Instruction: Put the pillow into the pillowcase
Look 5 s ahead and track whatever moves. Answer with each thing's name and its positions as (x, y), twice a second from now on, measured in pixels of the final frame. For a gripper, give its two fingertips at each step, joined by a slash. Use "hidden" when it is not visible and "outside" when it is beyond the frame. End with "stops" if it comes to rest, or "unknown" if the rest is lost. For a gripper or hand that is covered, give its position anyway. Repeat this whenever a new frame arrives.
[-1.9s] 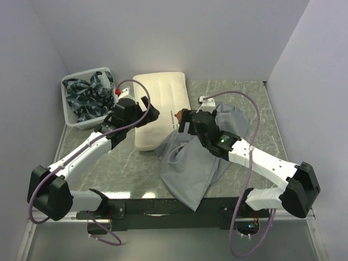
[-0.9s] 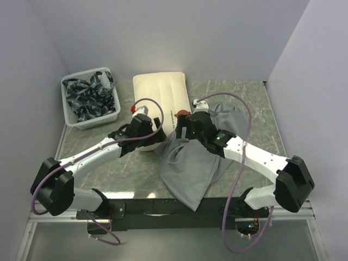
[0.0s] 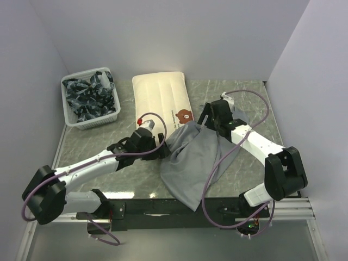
grey pillowcase: (201, 151) (202, 151) (199, 141) (195, 97) (179, 89) (163, 112) (159, 118) (163, 116) (171, 108) stops
robot's left gripper: (155, 154)/(170, 153) (163, 168)/(176, 170) (172, 161)/(172, 161) (160, 60)/(160, 60) (145, 55)/(145, 55) (110, 96)/(118, 87) (118, 109)/(131, 101) (97, 126)/(111, 113) (111, 139)/(120, 129) (117, 135)/(123, 125) (119, 131)/(119, 131)
robot's right gripper: (200, 120)/(214, 125) (211, 137)/(225, 144) (213, 150)/(213, 150) (233, 55)/(233, 55) (212, 69)/(212, 69) (163, 134)/(177, 133) (208, 95)/(220, 102) (206, 104)/(206, 104) (239, 79)/(239, 79) (240, 83)/(240, 83) (238, 83)/(238, 83)

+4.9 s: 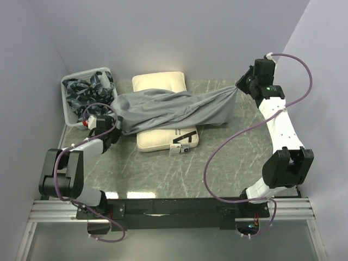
grey pillowcase: (172, 109) (176, 95) (181, 85) (168, 86) (141, 115) (140, 126) (140, 129) (137, 129) (135, 128) (126, 125) (119, 123)
robot's left gripper: (120, 132)/(120, 132) (81, 59)/(81, 59) (83, 34)/(83, 34) (82, 21)/(82, 21) (40, 90)/(40, 88) (74, 92)/(82, 78) (165, 112)/(182, 112) (191, 130)/(207, 139) (194, 136)/(195, 136) (159, 111)/(159, 111) (118, 126)/(118, 126)
robot's right gripper: (238, 83)/(238, 83) (259, 57)/(259, 57) (279, 43)/(279, 43) (263, 55)/(263, 55) (183, 147)/(183, 147) (182, 140)/(196, 142) (211, 121)/(222, 130) (228, 120)/(236, 131) (227, 122)/(235, 134) (212, 120)/(222, 128) (183, 109)/(196, 114)

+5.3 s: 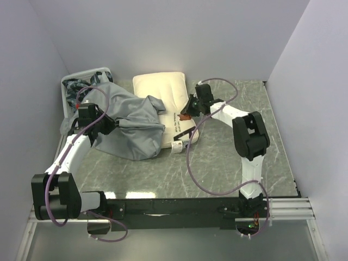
cream pillow with bear print: (165, 110) (206, 122) (219, 127) (211, 130) (216, 127) (226, 123) (229, 122) stops
grey pillowcase: (117, 123) (115, 126) (113, 127) (113, 127) (113, 127) (112, 126) (111, 126) (110, 125) (108, 124) (108, 123) (112, 124)
robot's left gripper: (119, 123)/(119, 123) (120, 123)/(120, 123) (140, 124)/(145, 121) (129, 123)/(142, 117) (121, 128)/(136, 119) (140, 136)/(153, 133) (148, 153)/(158, 152) (158, 149)/(158, 149) (141, 157)/(141, 157) (137, 162)/(137, 162) (142, 161)/(142, 161)
robot's right gripper: (183, 114)/(183, 114) (229, 126)/(229, 126) (233, 141)/(237, 145) (190, 129)/(204, 133) (167, 133)/(180, 134) (199, 113)/(211, 119) (190, 109)/(202, 113) (188, 110)/(200, 114) (165, 119)/(178, 121) (151, 136)/(160, 137) (156, 130)/(156, 130)

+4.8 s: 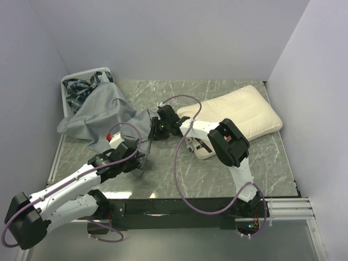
cream pillow with bear print: (229, 122) (229, 122) (229, 122) (230, 122) (230, 121) (231, 120) (235, 118) (235, 118) (241, 121) (244, 122) (242, 124)
grey pillowcase: (108, 123) (117, 124) (127, 127) (132, 129) (131, 128) (130, 127) (130, 127) (133, 130) stops
robot's left gripper: (137, 162)/(137, 162) (151, 165)/(151, 165) (158, 173)/(166, 174) (169, 137)/(178, 136) (177, 132)/(184, 130) (173, 125)/(173, 125) (173, 126)/(173, 126) (188, 134)/(193, 133) (184, 132)/(189, 131) (185, 131)/(192, 131) (187, 132)/(188, 132)
robot's right gripper: (149, 138)/(154, 138) (179, 99)/(179, 99) (189, 93)/(202, 94) (203, 104)/(220, 107) (195, 127)/(212, 128) (204, 128)/(204, 128) (215, 126)/(215, 126) (218, 117)/(218, 117) (225, 122)/(225, 122) (230, 124)/(230, 124) (228, 128)/(228, 128)

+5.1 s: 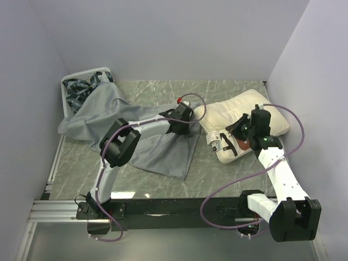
cream pillow with bear print: (241, 125) (234, 132) (229, 134) (225, 132) (223, 128) (222, 125) (221, 124) (220, 124) (216, 127) (202, 138) (195, 147)
grey pillowcase: (134, 130) (133, 129) (132, 129) (130, 129) (128, 129) (128, 128) (130, 127) (130, 128) (130, 128) (128, 131) (125, 133)
robot's left gripper: (186, 133)/(186, 133) (174, 121)/(174, 121) (174, 120)/(174, 120) (172, 117)/(172, 117) (177, 129)/(177, 129) (181, 130)/(181, 130) (191, 118)/(191, 118) (189, 119)/(189, 119) (191, 118)/(191, 118) (196, 132)/(197, 132) (179, 135)/(191, 134)
robot's right gripper: (228, 128)/(228, 128) (215, 139)/(215, 139) (204, 140)/(204, 140) (198, 138)/(198, 138) (193, 123)/(193, 123) (191, 125)/(191, 125) (190, 120)/(190, 120) (201, 116)/(215, 124) (214, 122)/(227, 126) (196, 140)/(196, 140) (190, 138)/(202, 144)

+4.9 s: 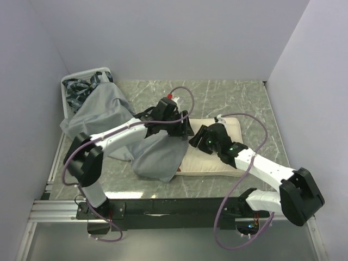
cream pillow with bear print: (195, 147) (195, 147) (195, 147) (193, 144) (192, 144) (190, 150) (190, 150) (190, 150) (187, 147) (179, 148) (179, 148)
grey pillowcase: (126, 134) (121, 132) (119, 132) (123, 132) (124, 132) (128, 139) (130, 139) (131, 140) (133, 136) (133, 129) (132, 129)
robot's left gripper: (184, 135)/(194, 134) (157, 156)/(172, 157) (165, 170)/(170, 171) (191, 159)/(191, 159) (194, 150)/(194, 150) (173, 150)/(185, 150) (168, 110)/(180, 110) (166, 122)/(167, 122) (184, 103)/(184, 103) (196, 109)/(200, 109) (160, 118)/(175, 118)
robot's right gripper: (190, 141)/(198, 145) (194, 146)/(209, 150) (193, 156)/(195, 157) (193, 152)/(193, 152) (193, 144)/(193, 144) (189, 140)/(205, 143) (212, 131)/(227, 138) (212, 134)/(223, 139) (216, 135)/(216, 135) (204, 140)/(212, 143) (205, 152)/(219, 157)

